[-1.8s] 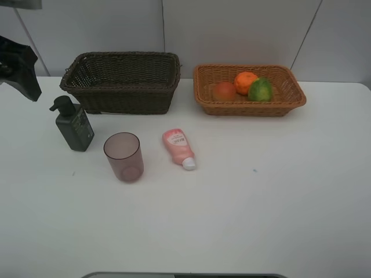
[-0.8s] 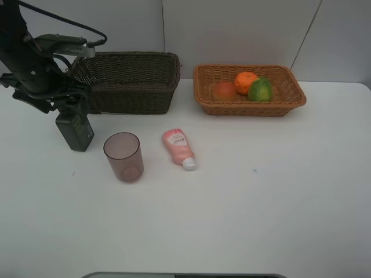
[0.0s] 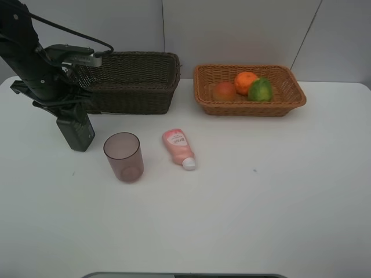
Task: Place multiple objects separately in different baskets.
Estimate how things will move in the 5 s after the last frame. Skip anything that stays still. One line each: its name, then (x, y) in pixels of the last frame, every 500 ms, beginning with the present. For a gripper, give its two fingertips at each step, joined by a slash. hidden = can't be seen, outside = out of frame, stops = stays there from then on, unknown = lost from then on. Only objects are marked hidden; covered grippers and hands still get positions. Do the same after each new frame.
dark green pump bottle: (75, 125) (76, 125) (74, 120) (66, 72) (82, 38) (100, 60) (100, 64) (101, 69) (101, 72) stops
black robot gripper: (60, 117)/(80, 122) (61, 117)/(81, 123) (60, 112)/(80, 117) (52, 63)/(76, 67) (67, 28)/(90, 31) (86, 53)/(107, 55) (85, 57)/(109, 59) (84, 61)/(111, 63) (83, 60)/(113, 62) (103, 49)/(136, 54) (138, 66)/(173, 72)

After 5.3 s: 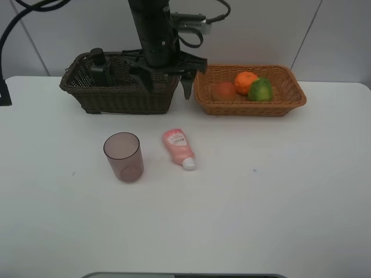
pink bottle with white cap: (179, 149) (179, 149) (179, 149) (179, 149) (179, 149) (179, 149) (179, 149) (175, 149) (174, 149) (174, 147) (166, 118)
black robot gripper: (150, 93)/(187, 99) (155, 127)/(195, 130) (161, 143)/(201, 142) (160, 152)/(198, 149) (159, 158)/(197, 155) (160, 157)/(197, 155) (157, 154)/(192, 151) (162, 155)/(188, 153) (163, 154)/(187, 153) (164, 153)/(187, 151) (155, 122)/(180, 121)

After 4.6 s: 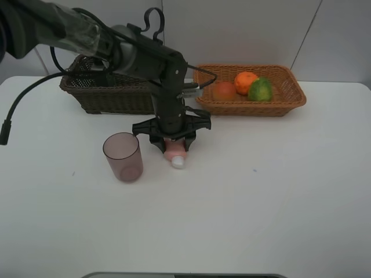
pink bottle with white cap: (174, 147) (164, 111) (150, 78) (135, 54) (141, 56) (144, 65) (146, 75) stops
black robot gripper: (164, 153)/(187, 151) (153, 115)/(178, 114) (138, 81)/(164, 81) (123, 54)/(147, 56) (130, 58)/(151, 60) (129, 62)/(153, 66) (120, 65)/(153, 69) (105, 76)/(142, 82) (80, 100)/(119, 111) (68, 120)/(107, 134) (81, 135)/(116, 148)

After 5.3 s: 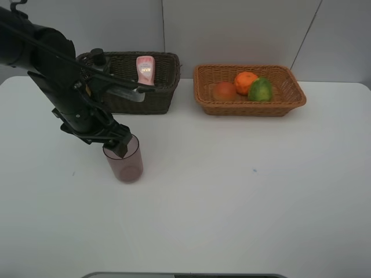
translucent mauve cup: (123, 157) (124, 153) (124, 149) (123, 146) (121, 142) (124, 119) (118, 60) (126, 50) (136, 61) (139, 67) (138, 73)
black robot gripper: (89, 144)/(122, 158) (98, 146)/(119, 153) (108, 148)/(115, 149) (107, 144)/(114, 145) (105, 140)/(113, 142) (107, 117)/(114, 118) (98, 57)/(105, 59) (107, 46)/(114, 48) (120, 59)/(126, 61) (122, 65)/(129, 67) (115, 68)/(139, 72)

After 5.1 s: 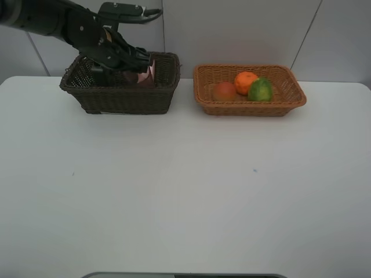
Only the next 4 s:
black robot gripper: (114, 68)/(141, 73) (95, 58)/(128, 61) (27, 52)/(43, 55) outside outside outside outside outside outside

